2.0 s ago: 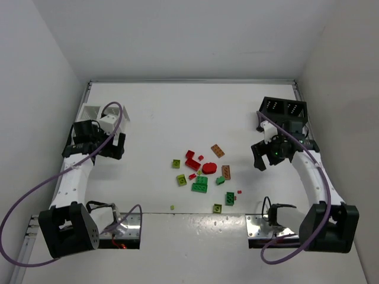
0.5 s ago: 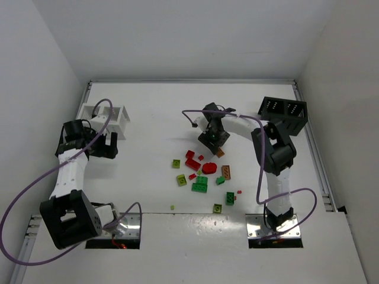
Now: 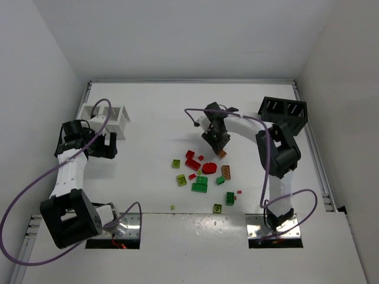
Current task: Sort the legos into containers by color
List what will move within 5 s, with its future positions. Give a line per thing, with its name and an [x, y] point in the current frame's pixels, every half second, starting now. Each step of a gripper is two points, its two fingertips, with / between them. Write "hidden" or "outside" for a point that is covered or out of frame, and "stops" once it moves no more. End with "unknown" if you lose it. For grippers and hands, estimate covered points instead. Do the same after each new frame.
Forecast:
brown flat lego plate: [220, 152] hidden [298, 109] [296, 107] hidden hidden hidden hidden hidden hidden hidden
brown flat lego plate: [226, 172] [226, 172] [226, 172] [226, 172] [226, 172] [226, 172] [226, 172] [229, 172] [251, 144] [277, 110] [292, 108]
robot's left gripper: [98, 147]/[117, 151] [101, 144]/[119, 147] [101, 138]/[119, 143] [99, 138]/[118, 142] [98, 136]/[117, 140] [97, 136]/[116, 140] [93, 137]/[113, 139] [91, 138]/[111, 140] [94, 138]/[114, 140] [97, 136]/[116, 138] [99, 136]/[118, 139]
robot's right gripper: [218, 152]/[221, 148] [262, 98]/[268, 96] [297, 104]/[303, 103] [294, 102]/[300, 102] [289, 105]/[301, 104] [237, 165]/[244, 159] [221, 173]/[233, 164] [223, 171]/[233, 165] [232, 162]/[236, 159] [276, 99]/[282, 98] [296, 100]/[302, 100]

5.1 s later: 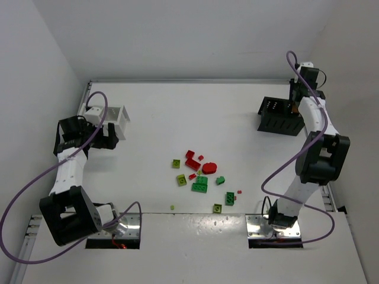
robot's left gripper: [99, 136]/[118, 139] [114, 140]/[129, 150] [163, 153]/[167, 169] [188, 174]/[185, 191] [207, 182]/[203, 195] [209, 179]/[203, 199] [206, 177]/[201, 196] [204, 175]/[200, 194] [209, 181]/[205, 197] [210, 184]/[206, 197] [207, 185]/[204, 195]
robot's right gripper: [296, 100]/[302, 100] [287, 103]/[302, 103] [267, 131]/[280, 130] [262, 137]/[275, 135] [260, 136]/[272, 136] [259, 137]/[271, 136] stops

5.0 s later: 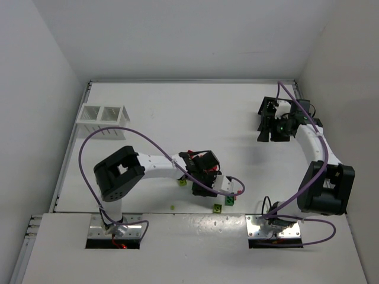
long green lego brick: hidden hidden hidden hidden [79, 122] [83, 114] [93, 111] [94, 116] hidden hidden hidden
robot's left gripper: [207, 185]/[205, 195] [204, 185]/[203, 191] [193, 132]/[196, 139] [98, 114]/[105, 115] [79, 114]/[85, 113] [84, 105]/[89, 105] [94, 101]/[99, 102] [88, 106]/[100, 107] [167, 118]/[171, 129] [198, 179]/[196, 188] [198, 176]/[196, 186]
robot's right gripper: [258, 139]/[270, 139] [259, 139]/[271, 139] [258, 137]/[269, 137] [253, 134]/[264, 134] [251, 134]/[262, 133] [250, 134]/[261, 133] [250, 135]/[261, 134] [250, 135]/[261, 134] stops

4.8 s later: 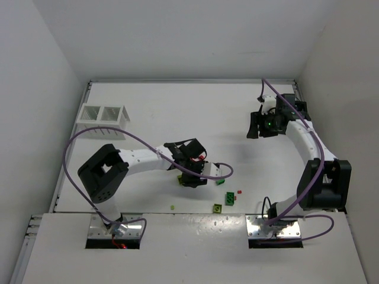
tiny red lego clip piece: [201, 158] [201, 158] hidden hidden hidden [203, 143] stops
robot's left gripper: [197, 178]/[195, 187] [197, 174]/[195, 185] [200, 164]/[198, 176] [200, 167]/[197, 179] [200, 172]/[198, 178] [189, 157]/[188, 164] [194, 183]/[193, 190] [200, 182]/[196, 200] [200, 184]/[196, 201] [199, 191]/[197, 197] [123, 101]/[129, 105]

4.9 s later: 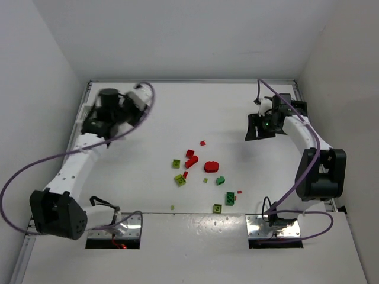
medium green lego brick: hidden [86, 114] [86, 112] [95, 112] hidden hidden hidden hidden hidden hidden hidden
small green lego brick: [220, 180] [220, 180] [220, 180] [220, 180] [220, 180] hidden hidden hidden [187, 201] [185, 203] hidden
robot's left gripper: [141, 108]/[146, 114] [79, 115]/[85, 115] [82, 113]/[88, 114] [88, 109]/[96, 111] [114, 105]/[122, 112] [208, 175]/[208, 184] [222, 178]/[225, 187] [225, 179]/[226, 183] [216, 176]/[219, 186] [190, 181]/[188, 194] [183, 196]/[179, 211]

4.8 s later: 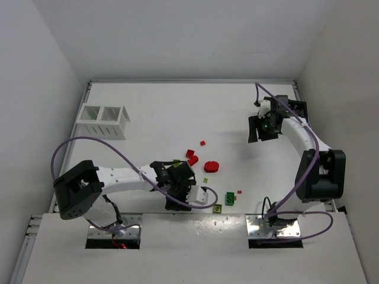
robot's left gripper: [182, 195]/[178, 210] [185, 196]/[183, 209] [176, 163]/[177, 169] [92, 102]/[98, 105] [97, 111]/[102, 114] [82, 110]/[88, 112] [82, 110]/[88, 112] [82, 110]/[88, 112] [83, 110]/[91, 113] [99, 106]/[110, 112] [212, 169]/[212, 183]

